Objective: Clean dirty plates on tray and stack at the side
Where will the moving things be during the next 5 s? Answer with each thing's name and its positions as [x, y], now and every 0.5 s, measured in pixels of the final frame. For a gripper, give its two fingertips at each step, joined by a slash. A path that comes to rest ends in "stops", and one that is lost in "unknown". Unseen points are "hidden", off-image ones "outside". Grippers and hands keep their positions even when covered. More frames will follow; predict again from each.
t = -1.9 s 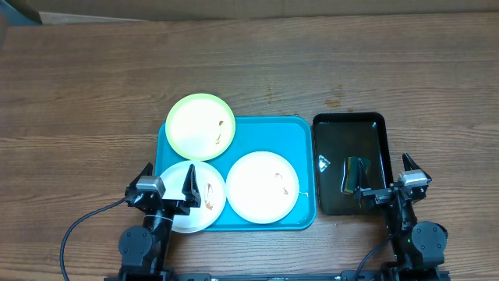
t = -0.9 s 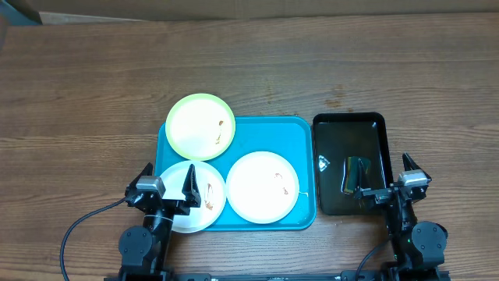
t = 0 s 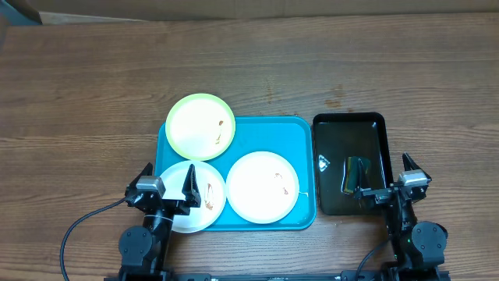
white plate: [262, 187] [262, 187] [262, 187] [262, 187] [262, 187] [262, 187] [269, 174] [271, 171] [264, 166] stops
robot's left gripper: [152, 165]/[191, 166] [158, 164]/[197, 168] [159, 180]/[202, 186] [182, 154]/[207, 150] [226, 173]/[241, 174] [226, 172]/[239, 175] [236, 167]/[236, 167] [236, 165]/[236, 165] [222, 164]/[231, 164] [234, 166]/[234, 166] [233, 165]/[242, 166]
robot's right gripper: [359, 162]/[402, 155] [359, 162]/[402, 155] [359, 162]/[402, 155] [359, 162]/[402, 155] [359, 162]/[402, 155] [359, 162]/[402, 155] [359, 162]/[402, 155] [359, 162]/[402, 155] [359, 162]/[402, 155] [355, 166]/[395, 160] [369, 165]/[410, 172]

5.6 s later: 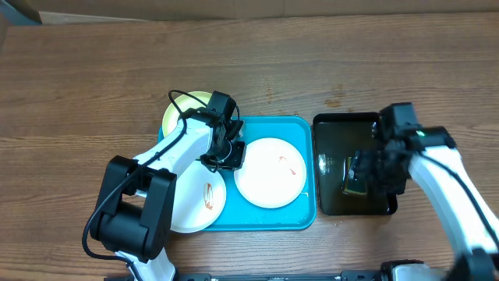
green and yellow sponge: [356, 176] [357, 180] [359, 183] [359, 183] [359, 183] [360, 180] [363, 167] [360, 165] [357, 162] [353, 167] [288, 162]
robot's right gripper: [350, 177]/[378, 186] [348, 188]/[363, 193] [341, 170]/[373, 179] [355, 173]/[360, 175] [351, 183]/[369, 188] [358, 188]/[359, 189] [366, 170]/[366, 170] [360, 177]/[361, 177] [357, 162]/[357, 162] [351, 167]/[351, 167] [288, 167]/[288, 167]

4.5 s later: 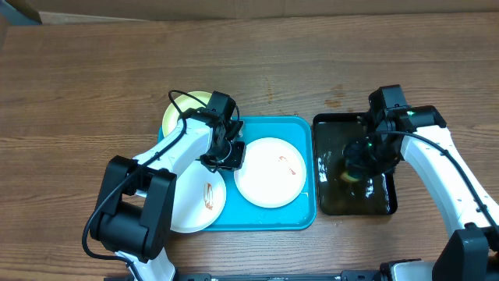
green and yellow sponge: [353, 167] [288, 162] [287, 165] [287, 168] [289, 169] [288, 168] [278, 173] [283, 164] [284, 160] [289, 158] [306, 155]
robot's right gripper: [351, 167]/[351, 167] [288, 167]/[288, 167] [289, 167]/[289, 167] [282, 171]/[300, 163] [296, 168]/[296, 168] [293, 168]/[293, 168] [278, 180]/[278, 180] [284, 157]/[284, 157] [288, 166]/[288, 166] [280, 165]/[280, 165] [266, 181]/[266, 181]

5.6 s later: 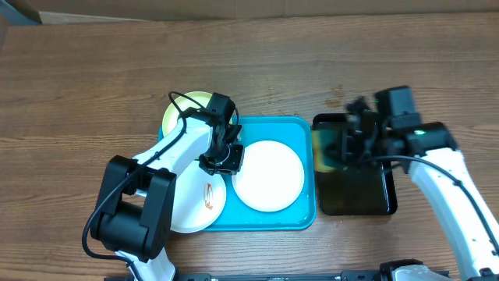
white plate: [267, 176] [283, 154] [299, 133] [326, 114] [361, 98] [358, 94] [358, 105] [286, 77] [135, 69] [94, 100] [111, 125]
green and yellow sponge: [326, 150] [338, 164] [351, 178] [356, 184] stops
robot's left gripper: [235, 172]/[235, 172] [233, 146]/[233, 146] [258, 118]/[258, 118] [293, 100]/[294, 100] [329, 87]/[329, 87] [339, 83]/[339, 83] [329, 94]/[330, 94] [253, 70]/[253, 70] [84, 83]/[84, 83] [69, 131]/[69, 131] [88, 155]/[99, 140]
robot's right gripper: [331, 154]/[331, 154] [359, 174]/[359, 174] [345, 183]/[368, 195] [381, 137]/[414, 159] [417, 135]/[446, 164] stops

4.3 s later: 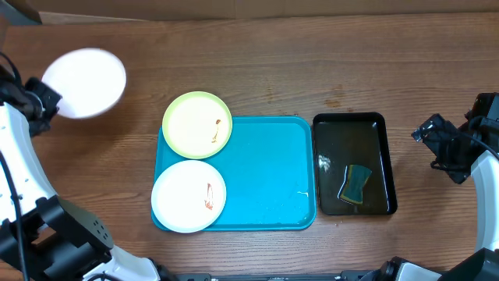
white plate: [83, 83] [111, 125] stops
yellow-green plate: [197, 125] [197, 125] [197, 125] [197, 125] [197, 125] [197, 125] [208, 128] [245, 141] [273, 159] [272, 158] [270, 156]
robot's left gripper: [54, 110]/[54, 110] [88, 148]/[88, 148] [95, 135]/[106, 119] [157, 132]/[173, 125] [157, 134]/[171, 129] [163, 135]/[170, 133] [171, 137]/[172, 137] [213, 143]/[213, 143] [233, 148]/[242, 148] [248, 137]/[257, 140] [243, 143]/[248, 145]

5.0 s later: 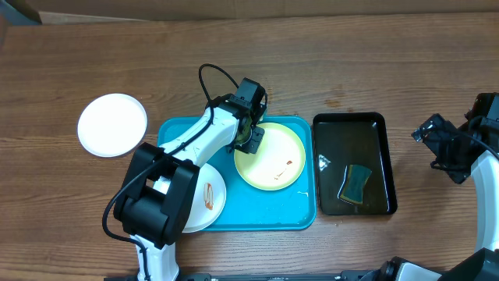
robot's left gripper: [243, 143]/[248, 145] [238, 129]/[252, 134] [238, 145]/[241, 146] [237, 158]/[238, 158] [229, 157]/[231, 157] [226, 154]/[234, 154] [232, 148]/[233, 148] [232, 148]/[233, 148] [232, 148]/[233, 148] [231, 148]/[234, 148] [227, 147]/[238, 147]
robot's right gripper: [417, 135]/[446, 164] [417, 135]/[446, 164] [417, 135]/[446, 164] [417, 135]/[446, 164] [417, 135]/[446, 164] [417, 134]/[446, 164] [380, 153]/[405, 172] [345, 179]/[376, 195] [346, 197]/[360, 204] [343, 170]/[373, 184] [343, 174]/[365, 185]

